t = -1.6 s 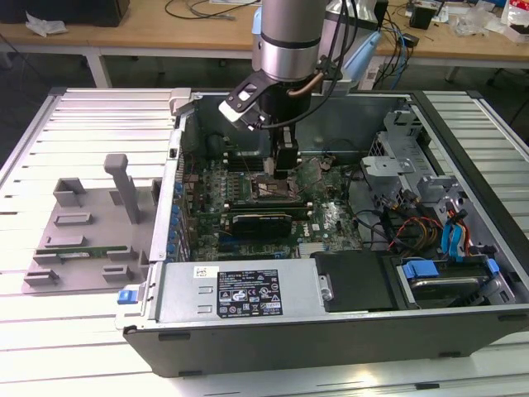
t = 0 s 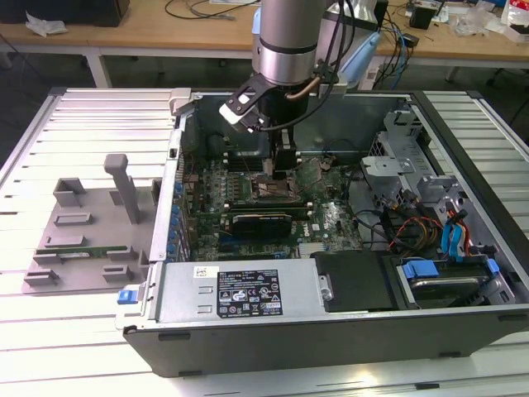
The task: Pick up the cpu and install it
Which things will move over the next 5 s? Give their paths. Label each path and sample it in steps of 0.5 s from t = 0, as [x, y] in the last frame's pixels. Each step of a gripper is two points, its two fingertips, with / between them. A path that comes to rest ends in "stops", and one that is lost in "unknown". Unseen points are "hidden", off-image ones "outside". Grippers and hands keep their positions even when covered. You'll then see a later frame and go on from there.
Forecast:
square silver CPU: [275, 170] [274, 173] [274, 176] [273, 179] [272, 182] stops
gripper: [278, 179]/[275, 162] [277, 183]/[274, 166] [276, 189]/[273, 172] [275, 193]/[272, 177] [274, 196]/[271, 180] [273, 196]/[270, 179] [273, 196]/[269, 180] [273, 196]/[270, 180] [273, 197]/[269, 178] [273, 193]/[270, 174] [272, 186]/[271, 180]

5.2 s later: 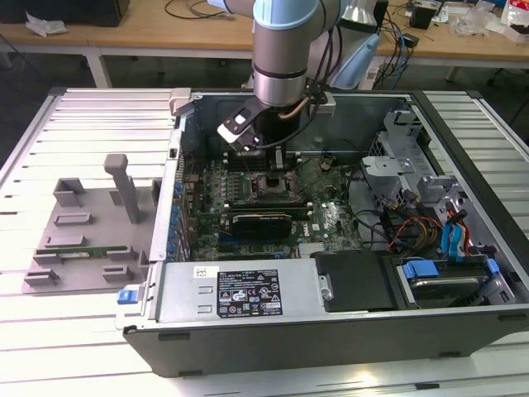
gripper: [272, 185]/[271, 184] [270, 186]/[270, 186] [270, 187]/[270, 187] [273, 187]/[273, 187] [274, 180]/[274, 180] [274, 175]/[274, 175] [275, 172]/[274, 171] [275, 170]/[275, 170] [275, 168]/[275, 168] [275, 166]/[275, 166] [275, 164]/[275, 164]

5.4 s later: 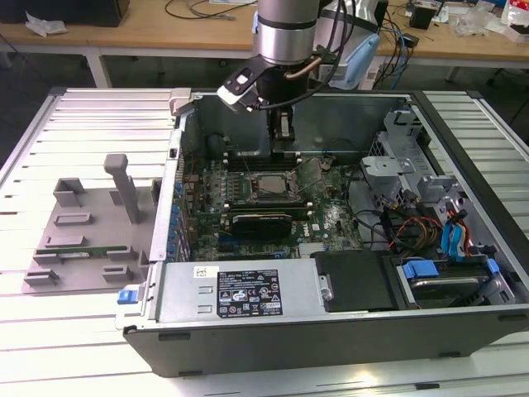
gripper: [276, 161]/[276, 161] [277, 151]/[277, 151] [276, 148]/[276, 148] [277, 148]/[277, 148] [284, 148]/[284, 148] [296, 149]/[296, 148] [307, 149]/[307, 148] [317, 149]/[317, 148] [327, 149]/[327, 148] [334, 149]/[334, 148] [340, 149]/[340, 149]

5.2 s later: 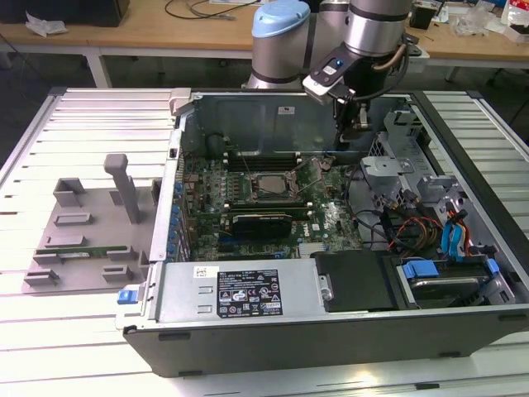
metal CPU retention bracket: [308, 175] [308, 175] [308, 175] [308, 175] [308, 175] [305, 174] [304, 173] [301, 172] [299, 171] [296, 171] [294, 170]
gripper: [339, 151]/[339, 151] [337, 158]/[337, 158] [336, 160]/[336, 160] [335, 163]/[335, 163] [331, 165]/[331, 165] [322, 166]/[322, 165] [319, 166]/[319, 166] [315, 166]/[315, 166] [312, 166]/[311, 166] [308, 167]/[308, 166] [305, 167]/[305, 167]

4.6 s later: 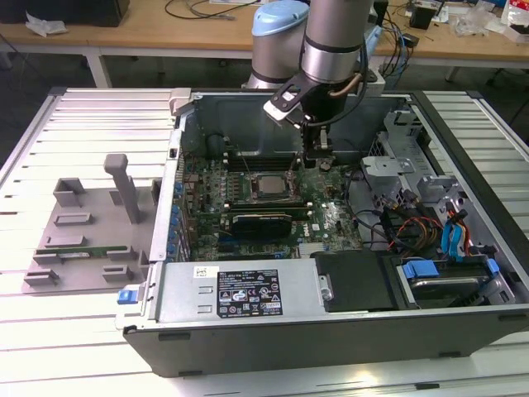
metal CPU retention bracket: [295, 170] [294, 170] [291, 170] [282, 177] [273, 184] stops
gripper: [308, 167]/[307, 166] [305, 167]/[305, 167] [301, 167]/[301, 167] [296, 167]/[296, 167] [293, 168]/[293, 168] [290, 168]/[290, 168] [286, 170]/[286, 170] [272, 177]/[272, 176] [265, 180]/[265, 180] [262, 182]/[262, 182] [262, 183]/[261, 183]

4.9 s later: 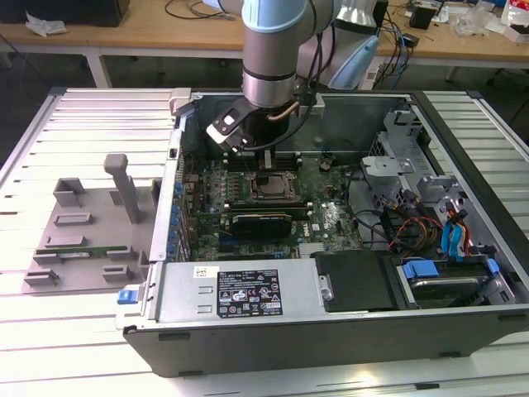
gripper: [261, 183]/[261, 182] [267, 182]/[267, 181] [272, 180]/[272, 179] [272, 179]/[272, 178] [273, 178]/[273, 177] [273, 176]/[273, 175] [273, 173]/[273, 173] [273, 170]/[273, 170] [274, 168]/[274, 167] [274, 164]/[274, 164] [274, 160]/[274, 160]

